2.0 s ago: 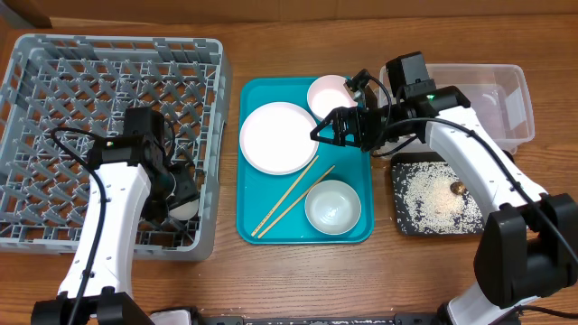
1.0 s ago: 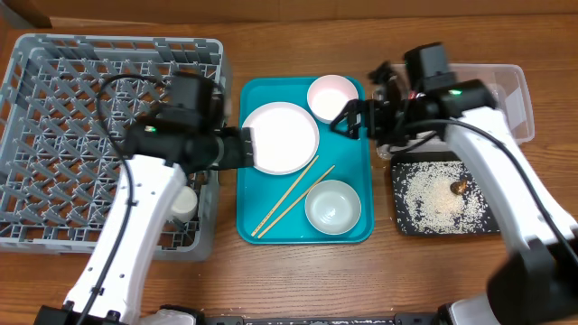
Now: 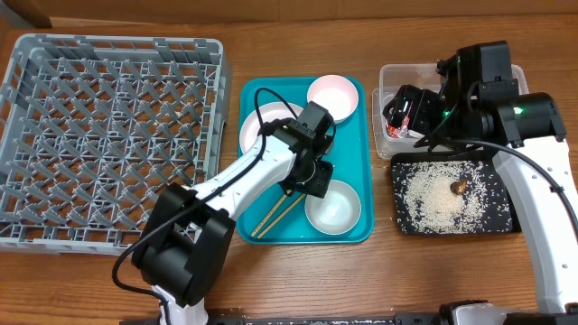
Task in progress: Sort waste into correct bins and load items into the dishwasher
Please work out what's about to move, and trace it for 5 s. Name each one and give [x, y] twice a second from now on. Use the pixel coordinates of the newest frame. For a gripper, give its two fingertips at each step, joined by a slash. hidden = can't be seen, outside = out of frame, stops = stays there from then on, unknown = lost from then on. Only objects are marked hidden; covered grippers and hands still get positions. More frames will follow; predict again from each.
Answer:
pale grey bowl: [332, 207] [335, 199] [327, 167] [224, 111] [158, 52] [142, 43] [160, 45] [166, 49] [167, 54] [165, 60] [165, 63]
robot's left gripper: [306, 186]/[324, 190] [312, 195]/[312, 195] [295, 158]/[295, 158] [189, 115]/[189, 115] [106, 44]/[106, 44] [124, 55]/[124, 55] [150, 44]/[150, 44] [153, 49]/[153, 49] [153, 56]/[153, 56] [146, 59]/[147, 59] [150, 65]/[150, 65]

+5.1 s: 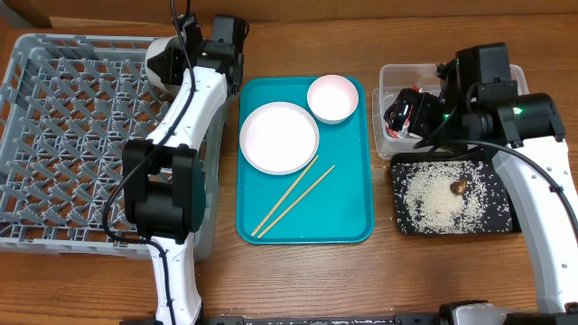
pale grey bowl: [165, 63] [177, 72] [188, 82] [194, 88] stops
pink bowl: [332, 99] [332, 99] [332, 99] [332, 99] [332, 99] [337, 100] [337, 100] [335, 100] [268, 114] [179, 132] [146, 133]
pale pink plate: [279, 138] [279, 138] [279, 138] [279, 138] [279, 138] [279, 138] [279, 138] [279, 138] [279, 143] [280, 150] [280, 150]
robot's left gripper: [150, 66]/[150, 66] [162, 72]/[166, 74] [173, 76]/[191, 86] [198, 77]/[236, 86] [277, 48]/[314, 54] [309, 90]/[334, 93] [305, 91]/[320, 92] [311, 92]/[311, 92] [270, 82]/[270, 82] [127, 127]/[128, 127] [116, 132]/[116, 131]

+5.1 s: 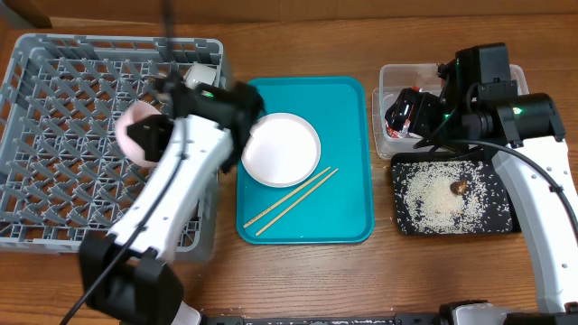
pink bowl: [140, 134] [146, 123] [150, 121] [155, 117] [156, 114] [154, 116] [158, 119] [163, 120] [175, 120] stops
robot's left gripper: [132, 133]/[132, 133] [136, 125]/[137, 125] [147, 103]/[147, 103] [143, 113]/[143, 113] [149, 94]/[149, 94] [148, 97]/[148, 97] [155, 102]/[155, 102] [161, 98]/[161, 98] [173, 95]/[183, 112] [185, 96]/[194, 112] [179, 100]/[199, 115]

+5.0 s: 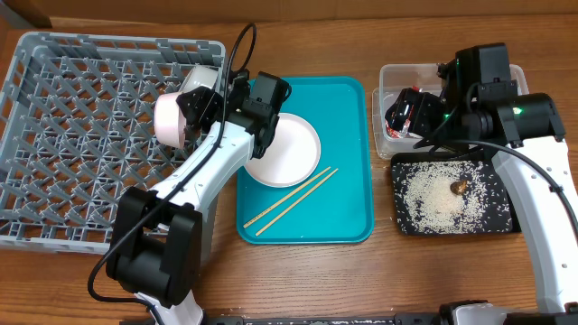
pale pink plate: [280, 150] [280, 150] [280, 150] [280, 150] [280, 150] [280, 150] [280, 150] [284, 150] [294, 153] [254, 109] [178, 34]
wooden chopstick: [287, 197] [287, 197] [287, 197] [287, 197] [287, 197] [287, 197] [287, 197] [287, 197] [296, 214] [303, 225] [303, 225]
wooden chopstick: [297, 202] [297, 202] [297, 202] [297, 202] [297, 202] [297, 202] [297, 202] [297, 202] [301, 221] [304, 233] [304, 233]
robot's left gripper: [179, 100]/[199, 115] [180, 120]/[205, 127] [194, 147]/[220, 152] [213, 135]/[248, 138] [238, 133]/[274, 132] [240, 162]/[270, 159] [245, 180]/[267, 174] [250, 179]/[264, 175] [264, 178]/[264, 178] [237, 84]/[238, 84] [112, 20]/[112, 20]

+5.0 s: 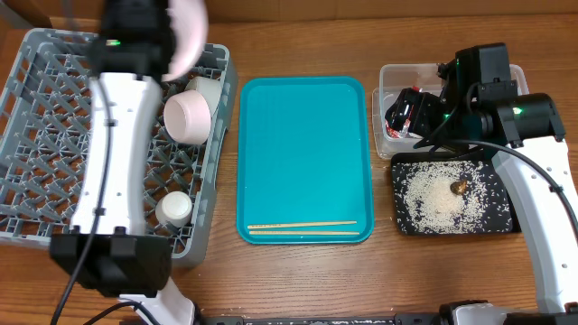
pale pink plate: [178, 34] [147, 46] [143, 58] [145, 66] [148, 75] stops
robot's left gripper: [112, 20]/[112, 20] [95, 35]/[95, 35] [92, 45]/[92, 45] [108, 47]/[129, 55] [115, 42]/[166, 53] [268, 121]/[304, 148] [296, 174]/[312, 205] [297, 193]/[307, 225] [303, 189]/[310, 220] [303, 184]/[311, 222] [297, 198]/[305, 235]

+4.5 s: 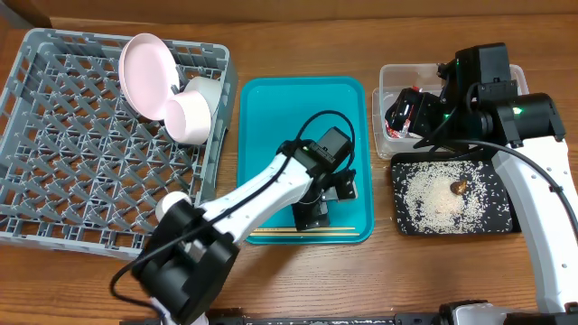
wooden chopstick: [301, 229] [301, 229] [301, 229] [295, 208] [285, 196] [283, 194] [283, 194] [283, 194] [283, 194] [279, 193] [273, 190]
wooden chopstick: [304, 234] [304, 233] [304, 232] [299, 207] [289, 196] [287, 194] [287, 194] [287, 194] [287, 194] [291, 197] [299, 202]
robot's left gripper: [303, 184]/[311, 222] [297, 198]/[305, 235] [301, 199]/[308, 236] [300, 180]/[311, 204] [269, 172]/[294, 185] [276, 162]/[302, 176] [275, 156]/[300, 170] [274, 156]/[299, 170] [274, 158]/[298, 171] [275, 157]/[298, 171] [284, 169]/[286, 171]

